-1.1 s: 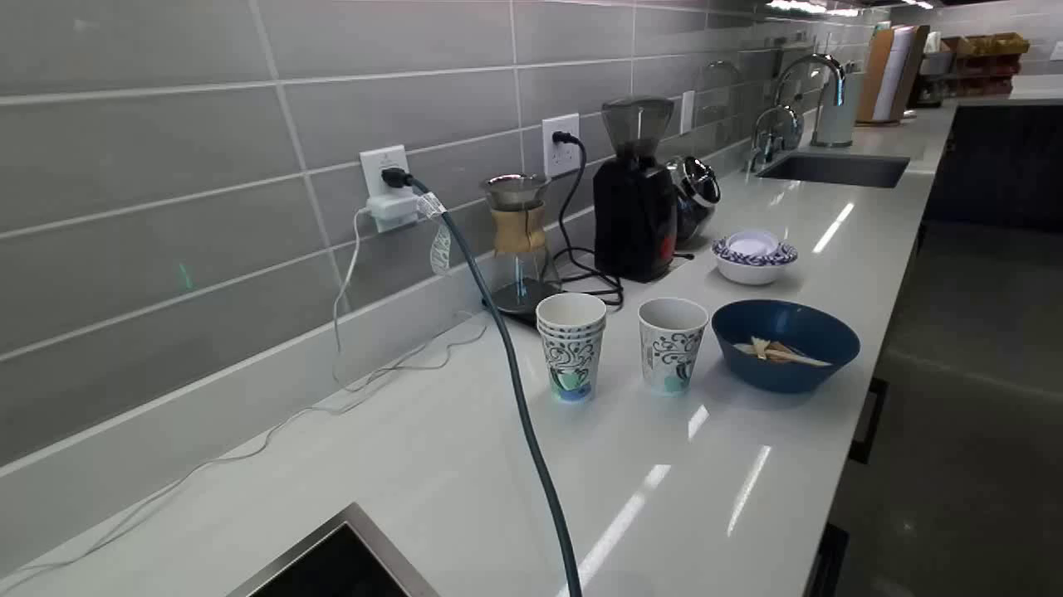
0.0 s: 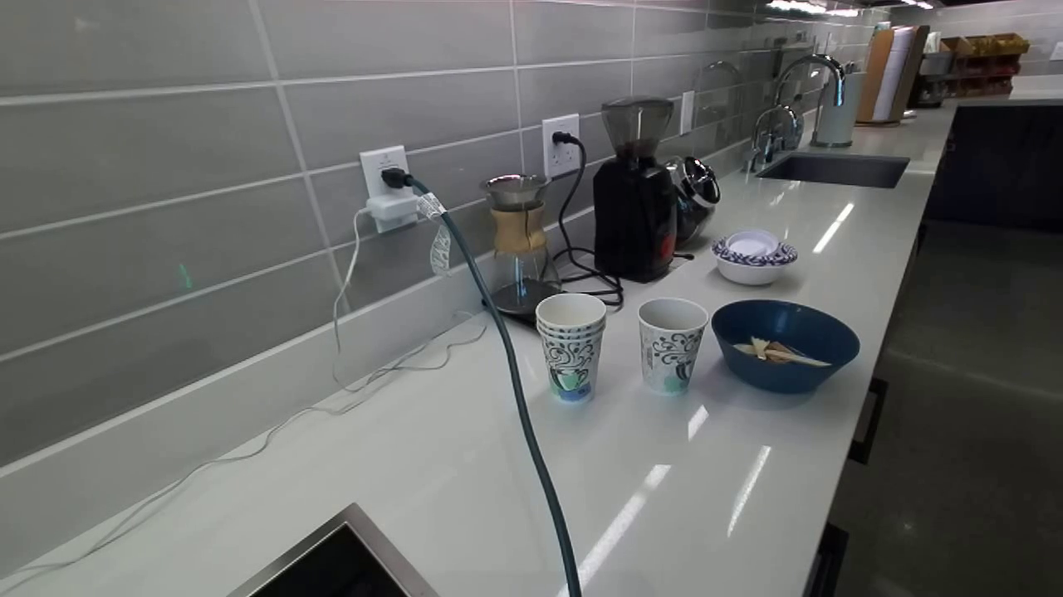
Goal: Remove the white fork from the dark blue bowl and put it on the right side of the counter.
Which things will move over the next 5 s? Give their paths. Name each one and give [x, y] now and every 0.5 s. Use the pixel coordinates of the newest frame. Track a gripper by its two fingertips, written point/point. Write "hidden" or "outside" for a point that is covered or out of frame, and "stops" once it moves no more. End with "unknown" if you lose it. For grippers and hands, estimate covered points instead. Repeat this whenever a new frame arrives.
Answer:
white fork: [774, 352] [774, 352] [774, 352] [774, 352] [774, 352] [774, 352] [772, 352] [787, 333] [820, 295] [855, 259] [895, 260]
gripper: outside outside [1016, 310]/[908, 281] [881, 325]/[797, 296] [823, 349]/[755, 324] [794, 352]/[746, 333] [780, 362]/[747, 349] [766, 360]/[757, 357] [772, 316]/[763, 314] [855, 278]/[845, 277] [891, 280]/[881, 279]

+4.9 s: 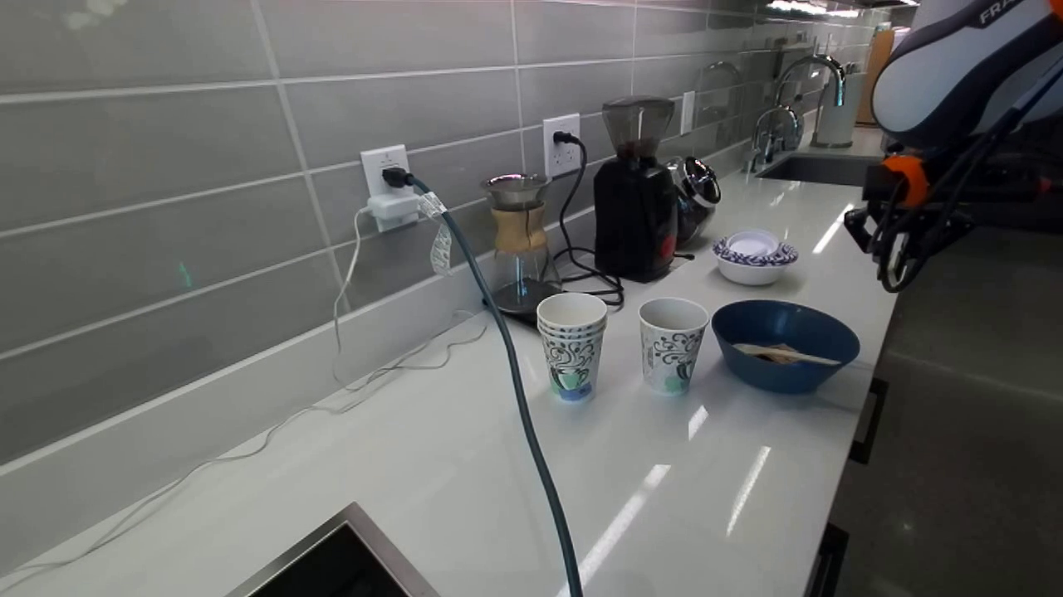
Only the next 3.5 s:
white fork: [895, 259] [891, 270] [857, 287] [821, 306] [811, 303] hidden hidden hidden
gripper: [893, 277]/[883, 276] [888, 284]/[878, 283] [868, 302]/[859, 302] [826, 308]/[820, 309] [824, 321]/[818, 322] [818, 313]/[799, 315] [849, 241]/[800, 242] [859, 236]/[797, 232]

